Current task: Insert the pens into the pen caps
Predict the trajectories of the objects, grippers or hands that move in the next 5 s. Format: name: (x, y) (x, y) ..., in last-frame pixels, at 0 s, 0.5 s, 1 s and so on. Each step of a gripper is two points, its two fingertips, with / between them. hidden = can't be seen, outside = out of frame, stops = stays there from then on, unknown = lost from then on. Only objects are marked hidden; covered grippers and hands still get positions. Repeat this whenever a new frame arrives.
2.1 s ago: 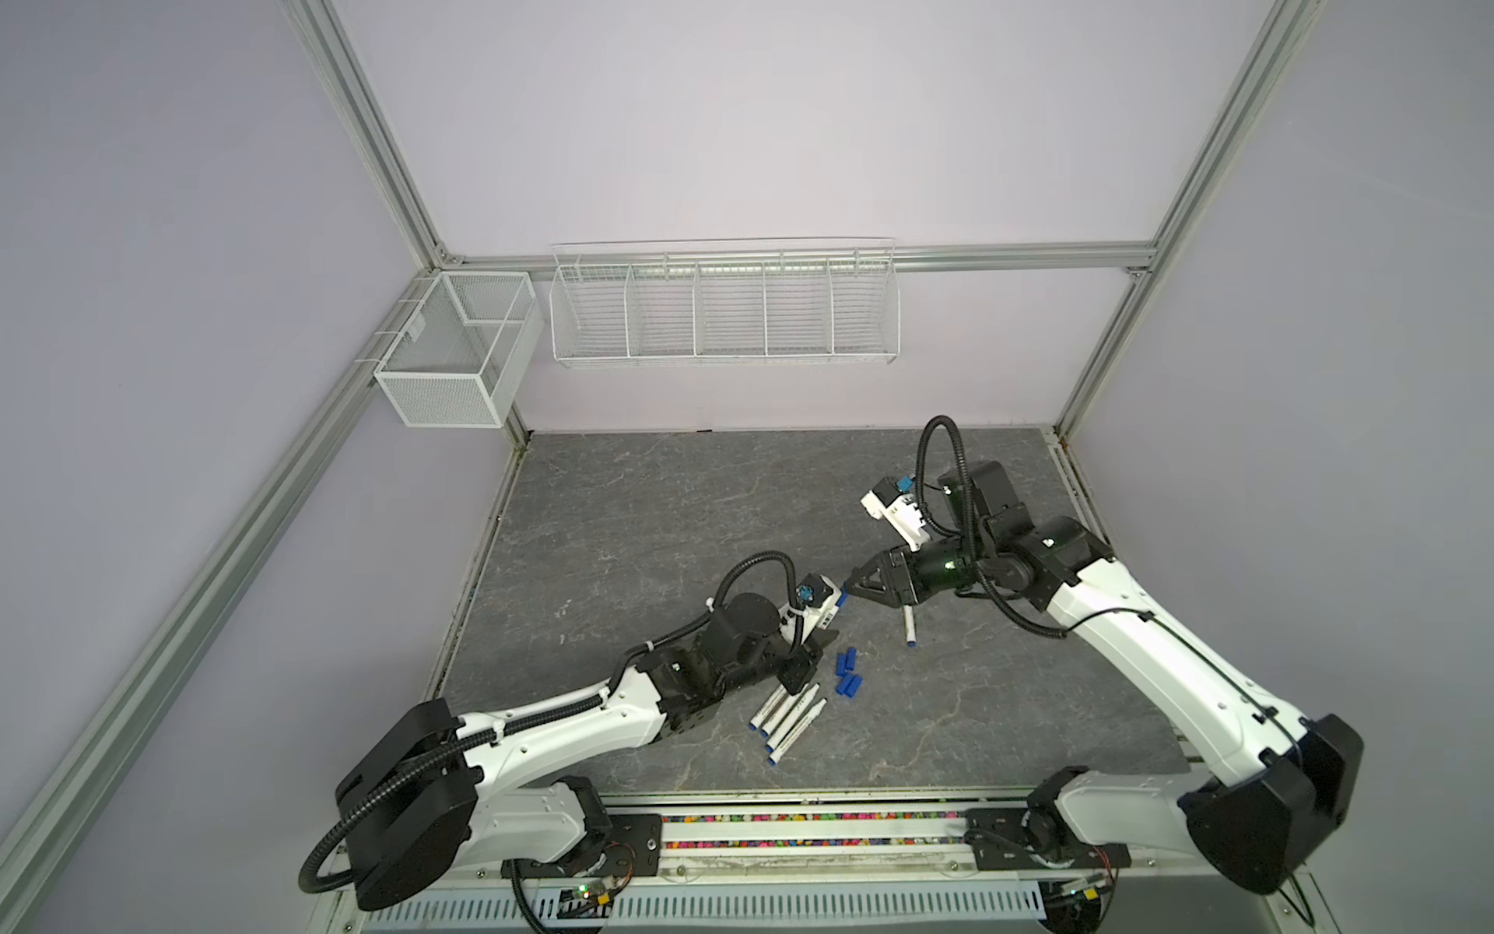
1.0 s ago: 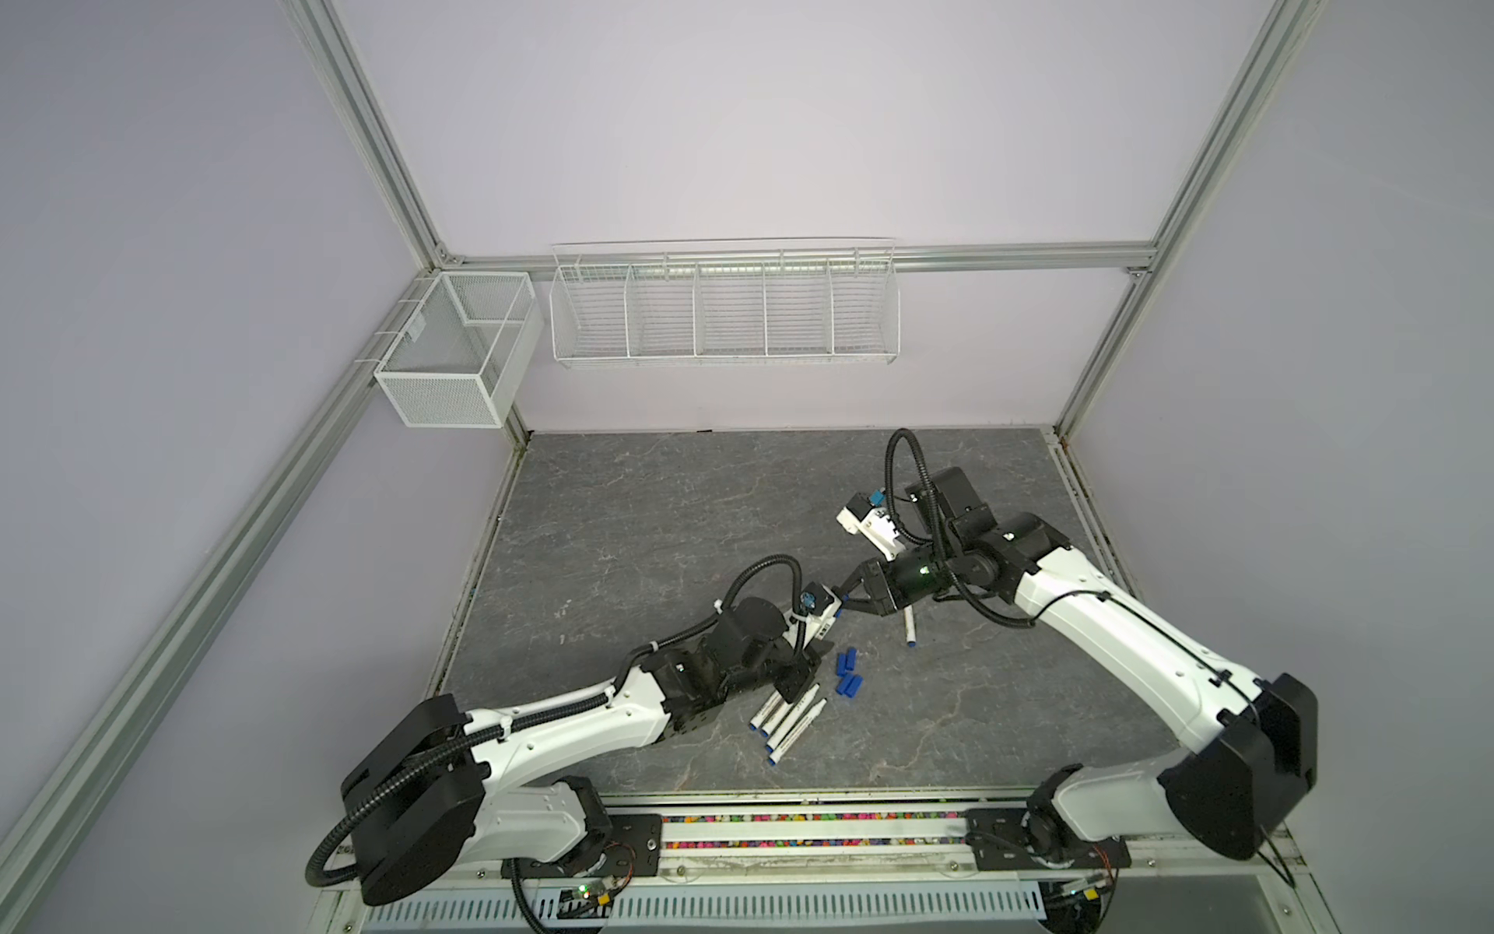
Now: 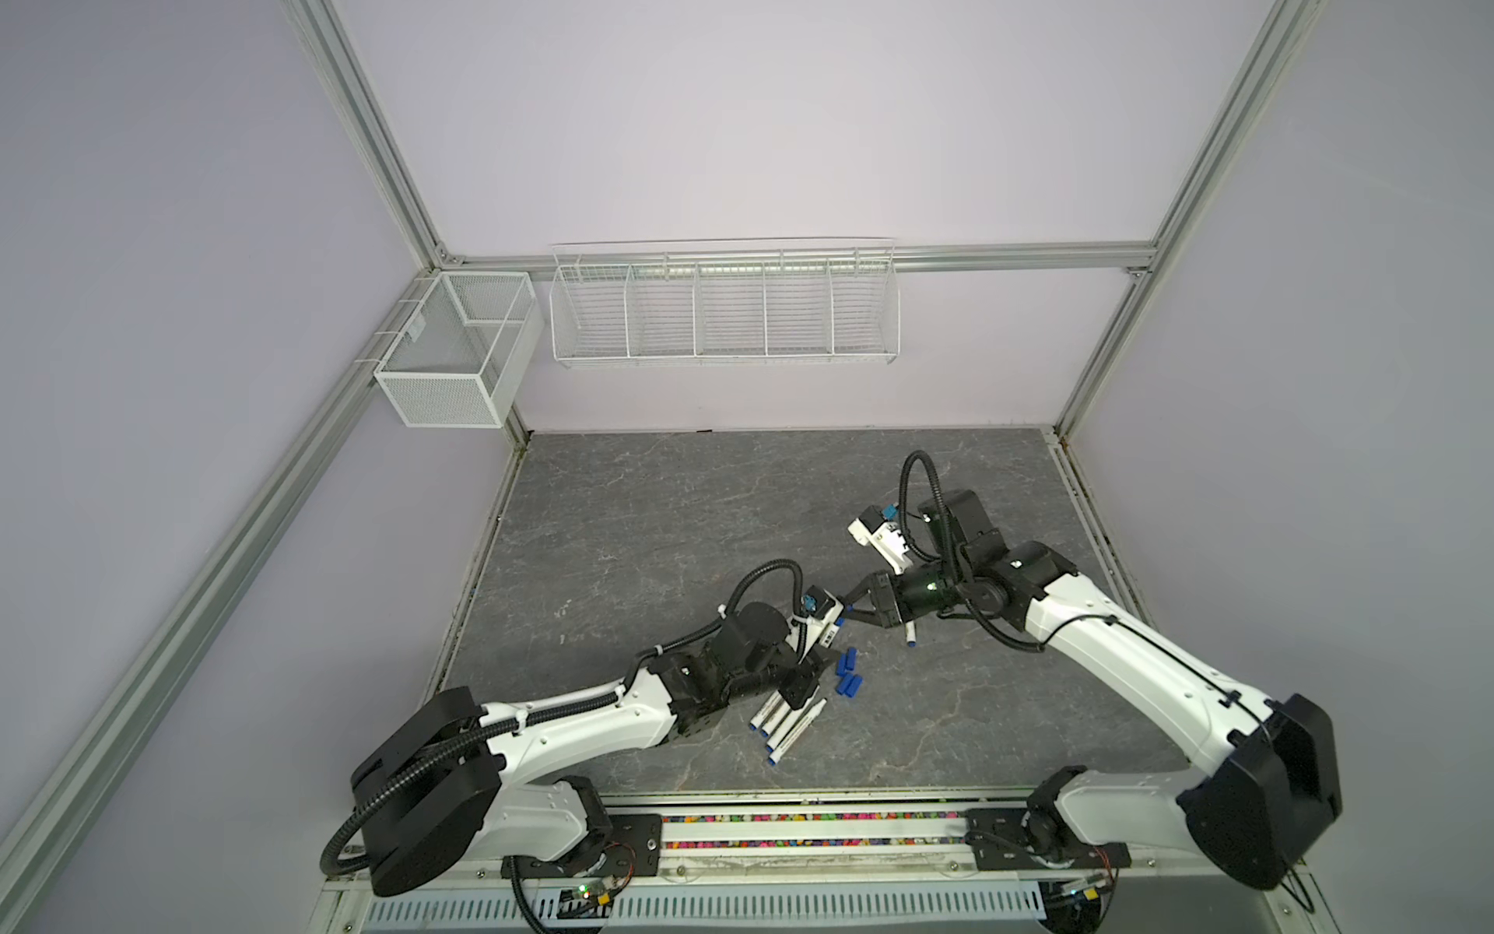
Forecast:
white marker pen: (824, 640) (847, 623) (848, 616) (850, 607) (863, 599) (870, 613) stops
blue pen cap: (843, 614) (857, 588) (855, 581) (857, 569) (870, 565) (874, 577) hidden (857, 581) stops
robot's left gripper: (832, 646)/(837, 652) (860, 626)/(865, 631) (864, 618)/(868, 622) (868, 612)/(873, 617) (855, 596)/(892, 626) (776, 606)/(831, 629) (732, 650)/(789, 671) (739, 660)/(792, 682) (744, 676)/(784, 693) (747, 681)/(777, 694) (766, 677)/(771, 679)
robot's right gripper: (837, 612)/(841, 611) (862, 566)/(880, 561) (849, 576)/(865, 571) (846, 589)/(856, 586) (850, 585)/(856, 584) (868, 586)/(875, 587) (865, 589)/(871, 589) (867, 579)/(886, 579) (875, 577)/(894, 578) stops

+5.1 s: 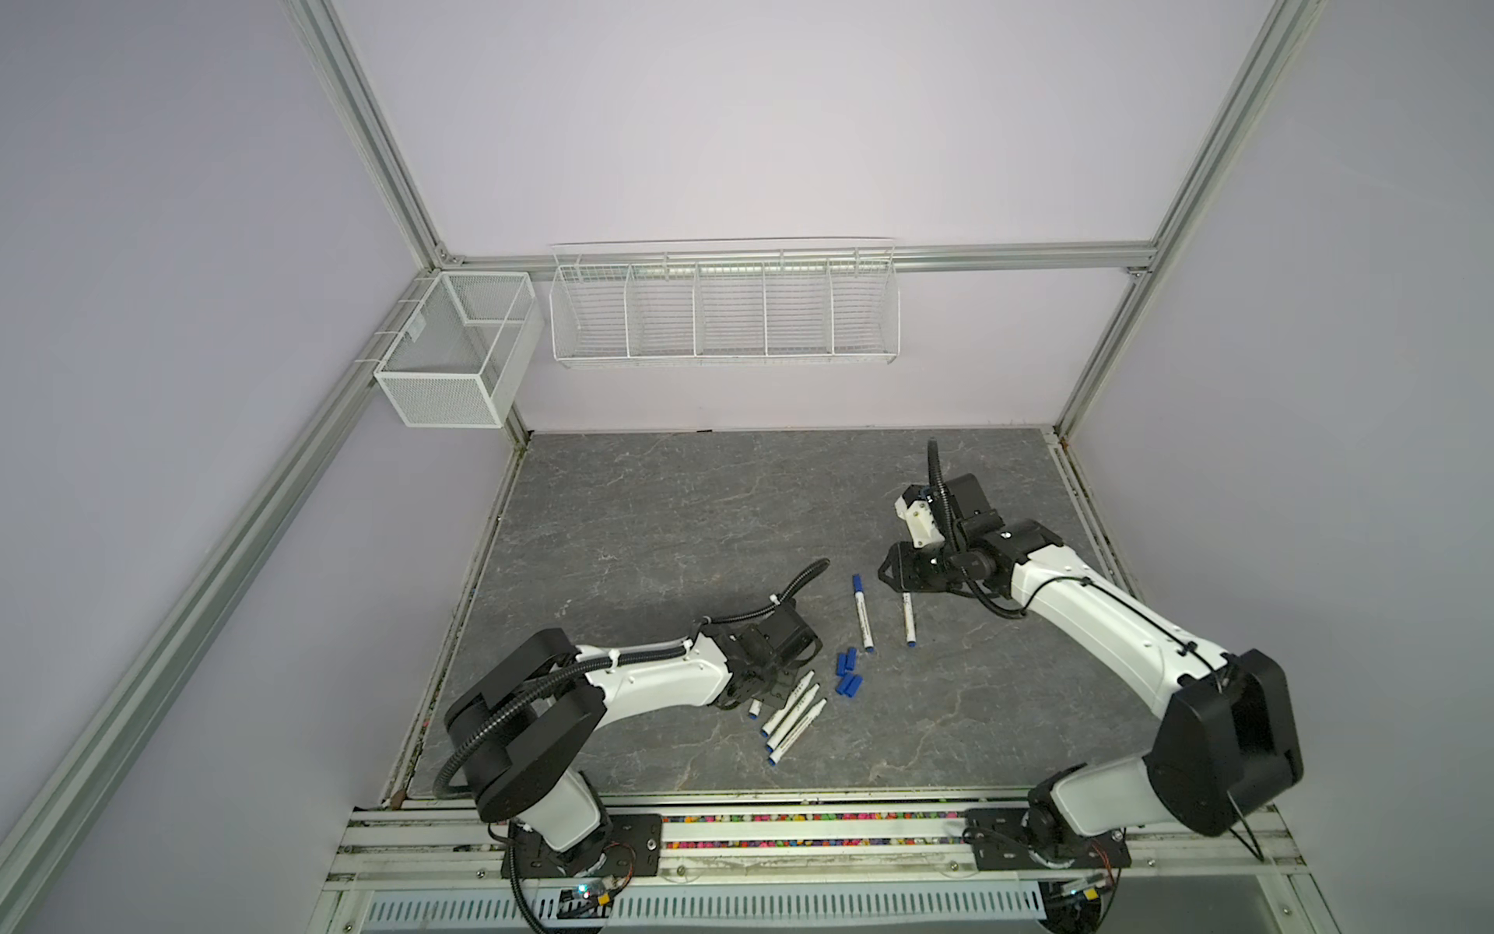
white marker pen: (775, 689) (799, 610) (812, 591) (817, 593) (817, 598) (819, 600) (775, 586) (761, 581) stops
robot's left gripper: (768, 676)/(771, 677) (800, 604)/(803, 605) (814, 594)/(818, 596) (821, 595)/(824, 597) (810, 601)/(827, 608) (823, 607)/(828, 610) (773, 598)/(778, 599) (764, 595)/(769, 595) stops
robot's right gripper: (880, 574)/(898, 574) (845, 574)/(868, 573) (817, 583)/(834, 580) (812, 582)/(817, 581) (811, 580)/(816, 580) (813, 580)/(818, 580) (840, 638)/(862, 631) (847, 696)/(872, 685) (844, 689)/(870, 677) (851, 689)/(876, 676) (862, 690)/(887, 677)

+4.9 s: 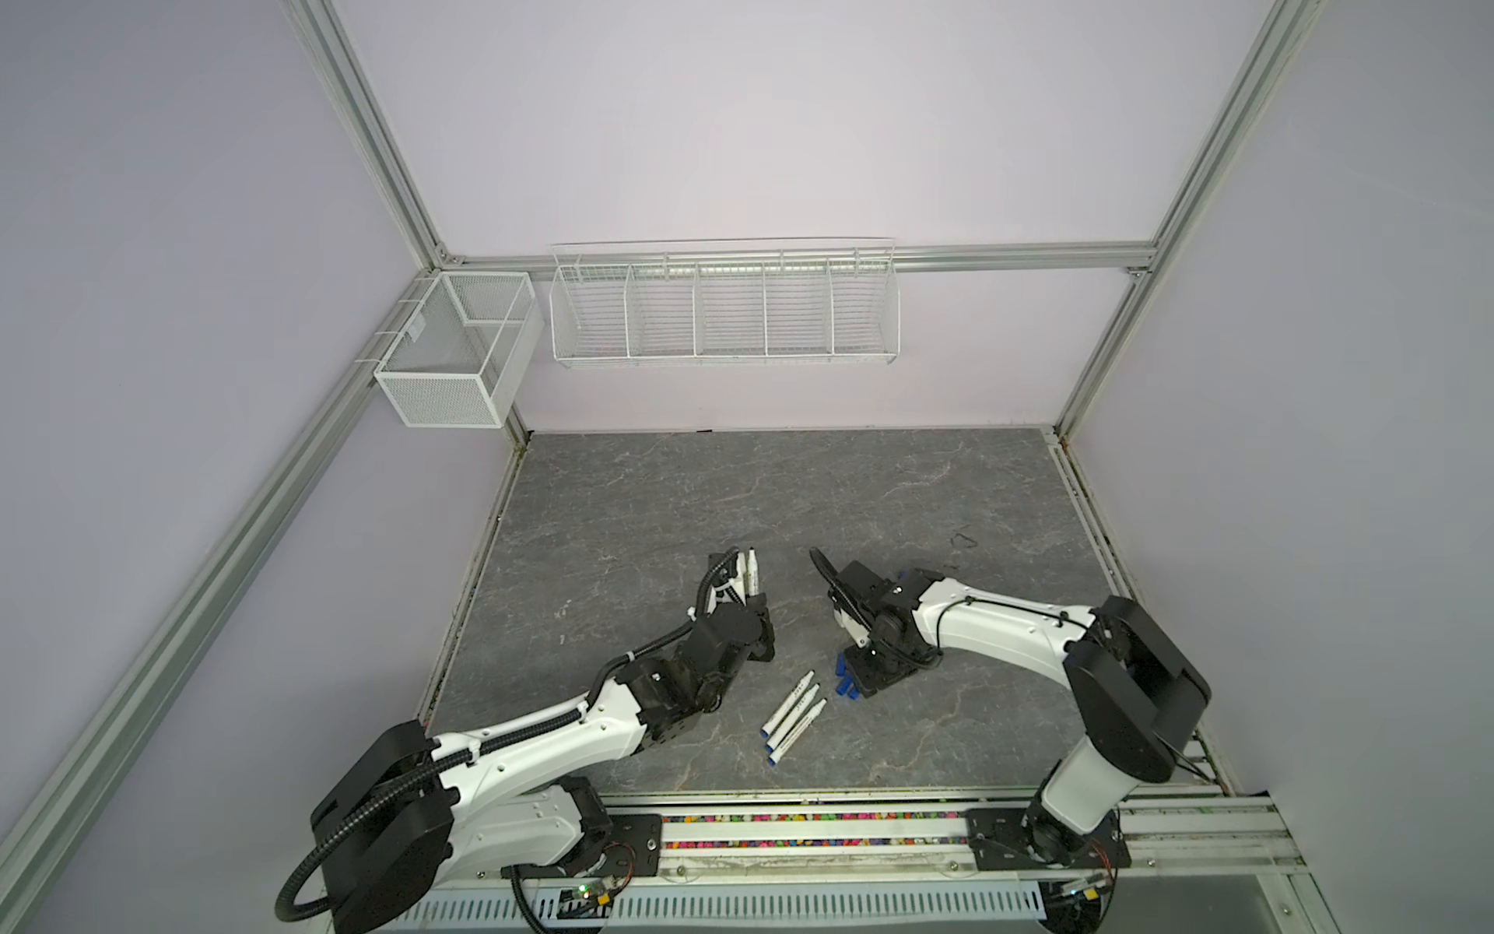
white marker pen: (754, 584) (758, 590) (759, 591) (761, 591) (763, 593) (778, 597) (816, 615) (828, 617) stops
blue pen cap: (854, 686) hidden hidden hidden hidden hidden (859, 574) (846, 574) stops
robot's left gripper: (755, 598)/(761, 598) (759, 604)/(765, 604) (760, 605)/(766, 605) (763, 605)/(769, 606) (765, 606)/(770, 607) (777, 612)/(782, 613) (820, 631)/(825, 633) (828, 632)/(833, 635) (828, 632)/(833, 635) (830, 631)/(835, 634) (843, 623)/(847, 626)
robot's right gripper: (859, 687)/(884, 674) (854, 698)/(879, 685) (857, 698)/(882, 684) (862, 689)/(881, 679) (860, 684)/(876, 676) (861, 675)/(867, 672) (862, 579)/(868, 579) (838, 566)/(842, 565) (837, 568)/(842, 568) (838, 574)/(843, 574) (848, 575)/(852, 573)

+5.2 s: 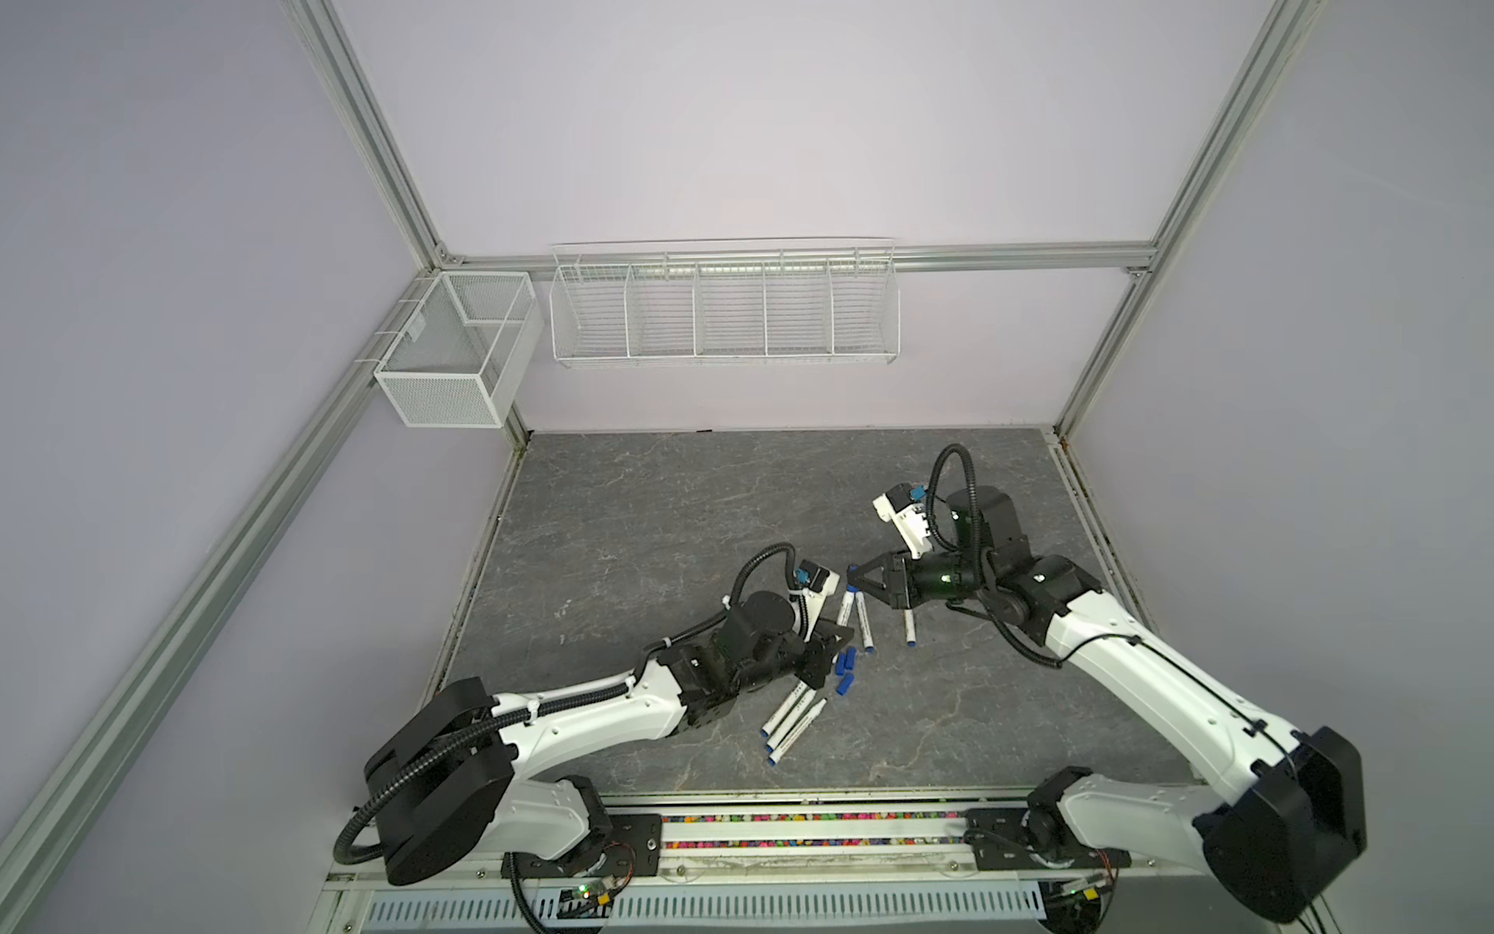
blue pen cap: (850, 581) (851, 591) (853, 604) (856, 611) (860, 612) (863, 604) (861, 606) (857, 611) (844, 604) (846, 595) (851, 565)
robot's left gripper: (844, 627)/(848, 630) (842, 636)/(846, 639) (836, 645)/(840, 649) (837, 655)/(841, 660) (849, 638)/(853, 643) (854, 640)/(858, 645) (855, 641)/(858, 646) (851, 647)/(855, 651) (830, 641)/(834, 645) (833, 628)/(837, 631) (836, 594)/(840, 596)
robot's right gripper: (847, 580)/(851, 579) (846, 594)/(849, 593) (852, 608)/(855, 607) (855, 623)/(858, 621) (856, 616)/(869, 609) (864, 596)/(880, 587) (858, 592)/(868, 586) (855, 606)/(860, 604) (833, 602)/(837, 599) (853, 584)/(857, 583) (869, 582)/(885, 581)

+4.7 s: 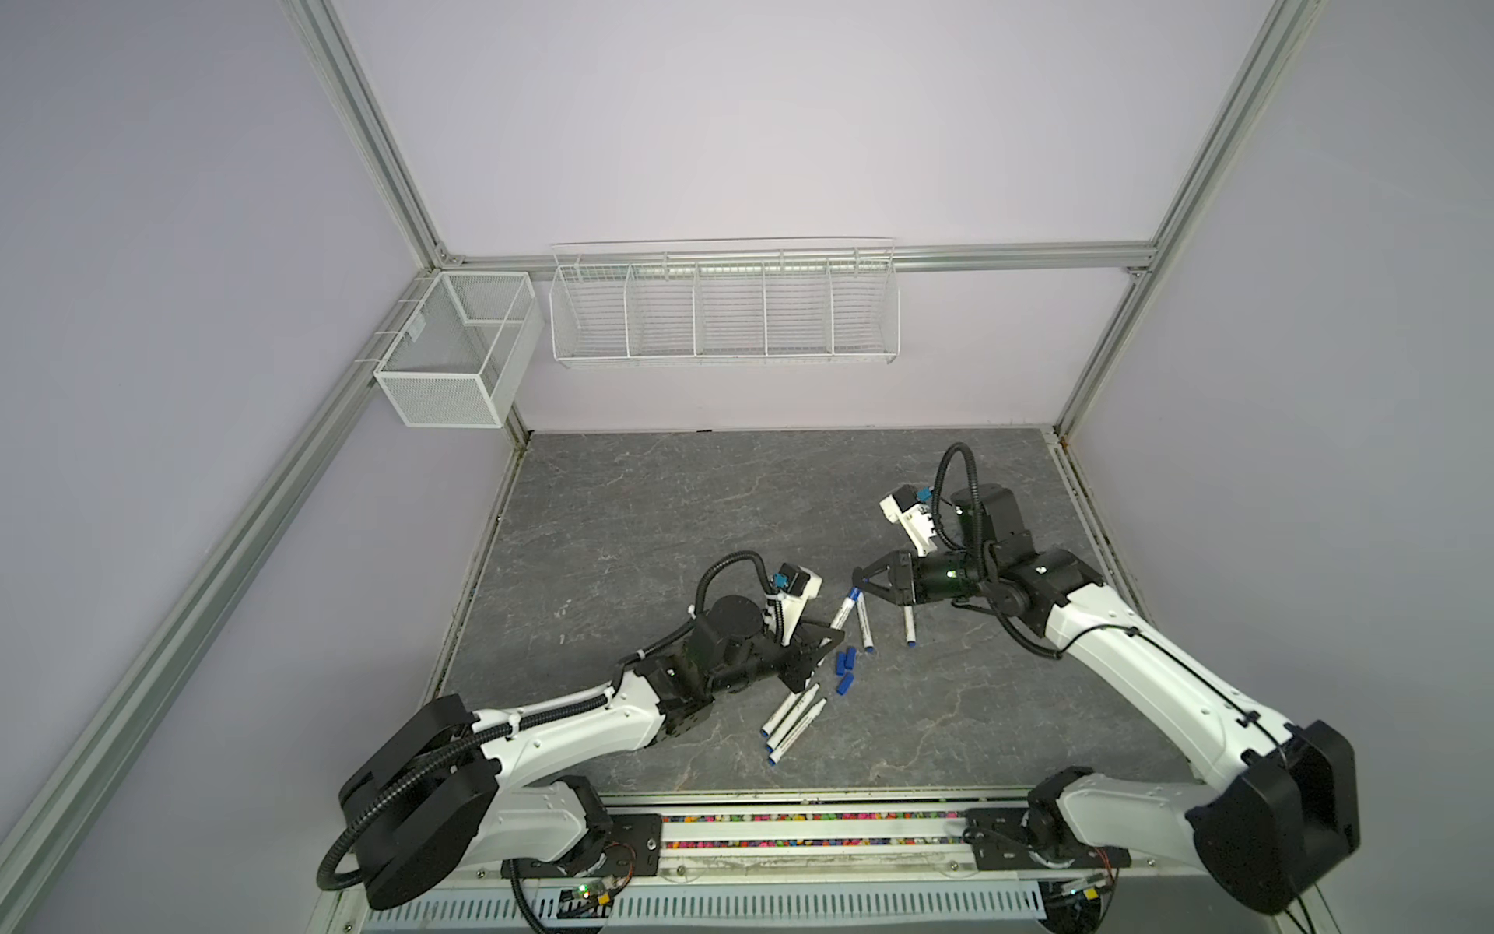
white marker pen: (836, 626) (838, 584) (843, 591) (843, 593) (870, 611) stops
blue pen cap: (852, 593) (850, 546) (852, 553) (854, 553) hidden hidden hidden (866, 584) stops
white marker pen: (789, 703) (789, 703) (789, 703) (789, 703) (789, 703) (789, 703) (789, 703) (788, 702) (785, 699) (783, 694) (809, 637)
robot's left gripper: (835, 628)/(839, 631) (841, 596)/(845, 599) (844, 600)/(848, 603) (845, 601)/(849, 603) (806, 604)/(847, 625) (746, 654)/(794, 673) (745, 675)/(791, 696) (754, 684)/(790, 702) (753, 693)/(785, 710) (767, 689)/(772, 693) (803, 650)/(806, 651)
robot's right gripper: (855, 582)/(860, 582) (860, 588)/(876, 586) (838, 588)/(851, 586) (836, 583)/(841, 583) (872, 593)/(879, 593) (879, 606)/(886, 606) (869, 602)/(884, 602) (877, 582)/(893, 582) (881, 591)/(897, 591) (884, 590)/(899, 590) (872, 583)/(895, 583)

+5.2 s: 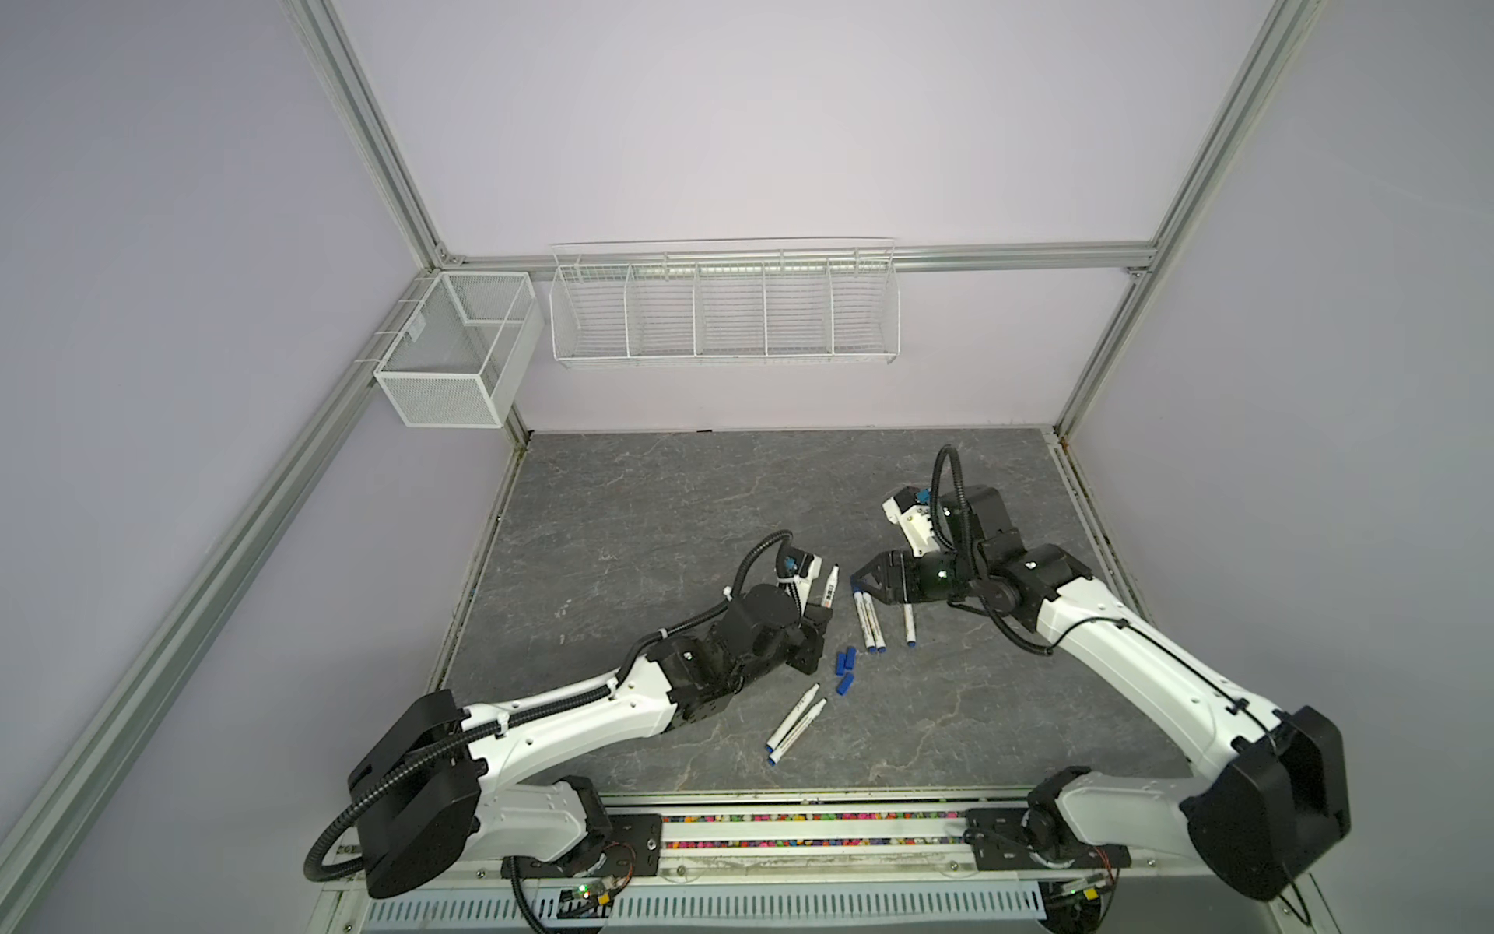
white marker pen: (826, 600) (843, 593) (845, 595) (845, 593) (777, 577) (766, 577) (761, 579) (764, 581) (779, 591) (800, 602) (821, 614)
robot's left gripper: (824, 611)/(827, 613) (844, 605)/(847, 606) (842, 609)/(855, 617) (847, 611)/(853, 614) (780, 597)/(786, 598) (768, 599)/(775, 600) (764, 600)/(770, 601) (765, 601)/(771, 601) (788, 617)/(794, 618) (834, 636)/(839, 640) (835, 638)/(841, 641)
robot's right gripper: (853, 580)/(876, 579) (832, 589)/(844, 587) (835, 586)/(840, 585) (831, 586)/(847, 584) (841, 648)/(863, 644) (846, 662)/(863, 659) (847, 655)/(862, 652) (851, 655)/(860, 652) (848, 592)/(853, 591) (848, 559)/(852, 559) (846, 563)/(850, 563)

